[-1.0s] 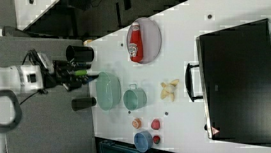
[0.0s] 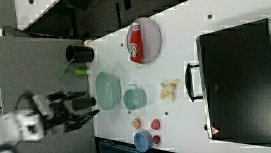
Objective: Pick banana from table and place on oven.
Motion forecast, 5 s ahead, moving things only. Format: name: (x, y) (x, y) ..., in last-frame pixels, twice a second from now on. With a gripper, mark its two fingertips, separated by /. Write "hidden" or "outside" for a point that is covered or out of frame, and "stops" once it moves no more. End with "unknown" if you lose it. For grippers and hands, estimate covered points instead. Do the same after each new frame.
plush peeled banana: (170, 90) (170, 90) (170, 90) (169, 88) (166, 86) (164, 84) (141, 84) (101, 87) (125, 91) (184, 96) (228, 100)
black robot gripper: (86, 93)/(100, 110) (112, 89)/(124, 104) (137, 84)/(148, 98) (153, 82)/(162, 94) (155, 83)/(162, 91) (157, 83)/(163, 89) (135, 85)/(139, 90) (95, 87)/(98, 93) (117, 92)/(120, 98) (174, 98)/(178, 104) (215, 99)/(221, 108)

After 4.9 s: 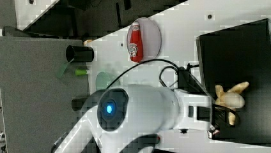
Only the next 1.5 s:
black robot gripper: (217, 102)/(221, 109) (209, 90)/(218, 107) (165, 85)/(178, 106) (124, 85)/(138, 106)

